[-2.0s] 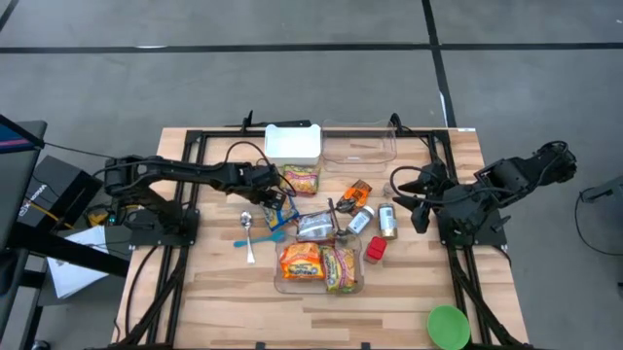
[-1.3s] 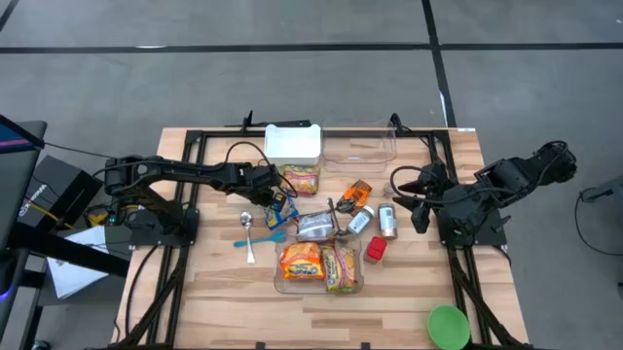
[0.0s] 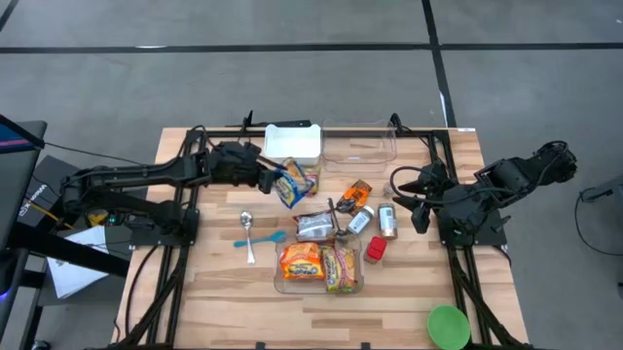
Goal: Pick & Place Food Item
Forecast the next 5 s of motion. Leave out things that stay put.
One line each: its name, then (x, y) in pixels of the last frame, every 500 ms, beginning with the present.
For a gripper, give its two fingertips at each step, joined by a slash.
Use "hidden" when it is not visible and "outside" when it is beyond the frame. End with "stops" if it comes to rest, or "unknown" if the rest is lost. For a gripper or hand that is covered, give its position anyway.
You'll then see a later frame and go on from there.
blue ramen packet: (292, 183) (299, 200) (299, 240) (302, 262) (299, 270) stops
robot's left gripper: (283, 175)/(283, 175) (290, 192)/(290, 192) (292, 231)/(292, 231) (296, 252)/(296, 252) (298, 262)/(298, 263) (299, 266)/(299, 266) (295, 267)/(295, 267) (295, 266)/(295, 267) (299, 236)/(299, 243) (289, 182)/(291, 189) (273, 175)/(279, 178)

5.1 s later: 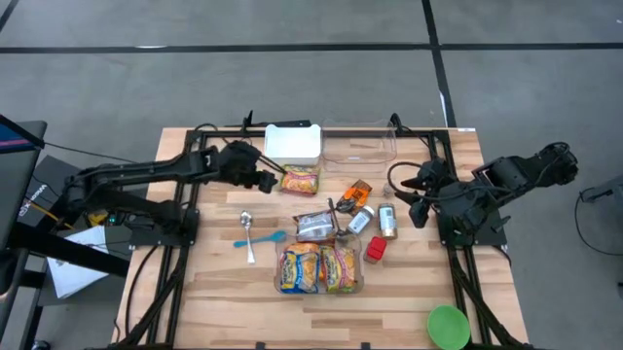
robot's left gripper: (270, 179)/(277, 182) (268, 185)/(274, 186) (273, 187)/(278, 187) (276, 190)/(281, 189) (277, 190)/(280, 189) (278, 189)/(281, 189) (279, 192)/(282, 192) (279, 191)/(284, 191) (284, 192)/(287, 192) (285, 193)/(285, 193) (288, 211)/(288, 211)

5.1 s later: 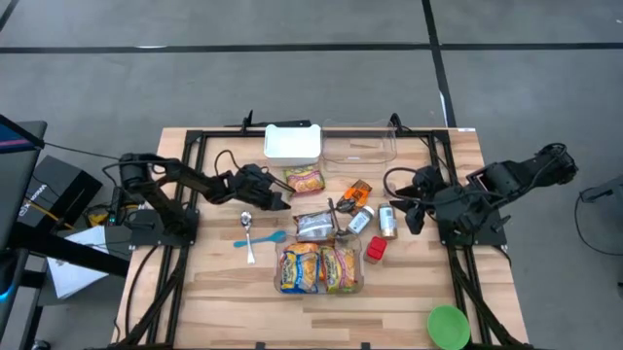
pink and yellow ramen packet: (304, 180) (304, 180) (304, 180) (304, 180) (303, 181) (302, 185) (303, 186) (306, 188) (312, 191) (317, 193) (326, 195)
robot's left gripper: (287, 212)/(287, 213) (282, 200)/(287, 200) (283, 198)/(288, 198) (283, 197)/(287, 197) (286, 199)/(286, 199) (285, 197)/(285, 197) (286, 197)/(286, 197) (295, 202)/(295, 202) (309, 194)/(309, 194) (314, 189)/(314, 189) (320, 184)/(320, 184)

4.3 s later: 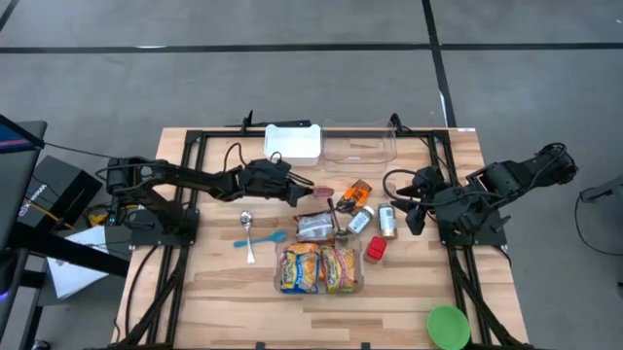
pink and yellow ramen packet: (313, 193) (322, 195) (331, 197) (340, 205) (346, 221) (344, 244) (344, 255) (341, 258) stops
robot's left gripper: (312, 191)/(312, 191) (317, 186)/(317, 186) (327, 186)/(327, 186) (336, 203)/(336, 203) (339, 221)/(339, 221) (336, 240)/(336, 240) (343, 259)/(343, 259) (343, 258)/(343, 258) (338, 256)/(338, 256) (338, 264)/(338, 264) (340, 277)/(339, 278)

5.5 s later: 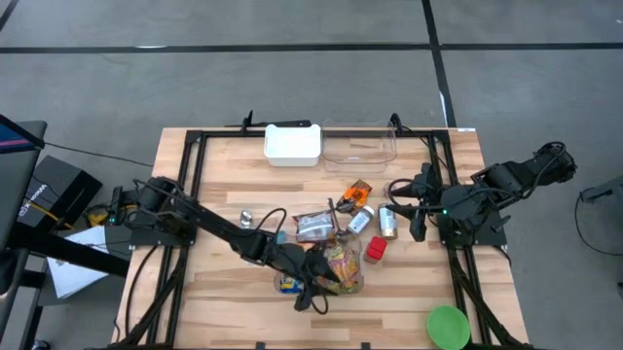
robot's left gripper: (340, 283)/(337, 296) (341, 250)/(341, 259) (330, 220)/(330, 221) (296, 204)/(291, 215) (297, 205)/(292, 215) (302, 213)/(296, 223) (300, 216)/(295, 226) (300, 216)/(295, 226) (303, 216)/(298, 226) (299, 221)/(299, 222) (299, 221)/(299, 221)
robot's right gripper: (386, 206)/(389, 194) (386, 205)/(389, 193) (386, 199)/(390, 188) (386, 189)/(391, 179) stops

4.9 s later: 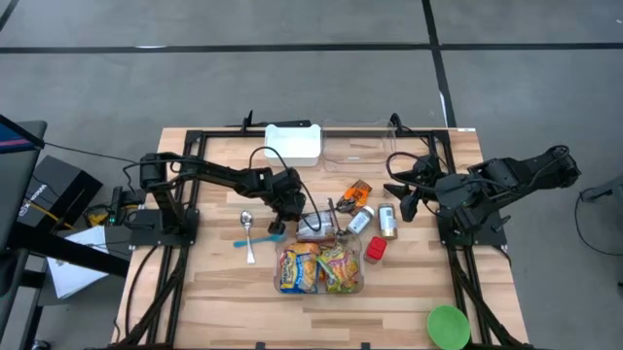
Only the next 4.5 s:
silver and red snack packet: (315, 227) (316, 218) (316, 210) (317, 205) (318, 203) (319, 202) (326, 217) (337, 242) (345, 250) (346, 262)
robot's left gripper: (299, 221)/(299, 222) (301, 216)/(301, 216) (305, 206)/(305, 206) (310, 193)/(310, 193) (309, 188)/(309, 188) (310, 188)/(310, 188) (309, 214)/(309, 214) (328, 234)/(328, 234) (336, 241)/(336, 241) (338, 256)/(338, 256)

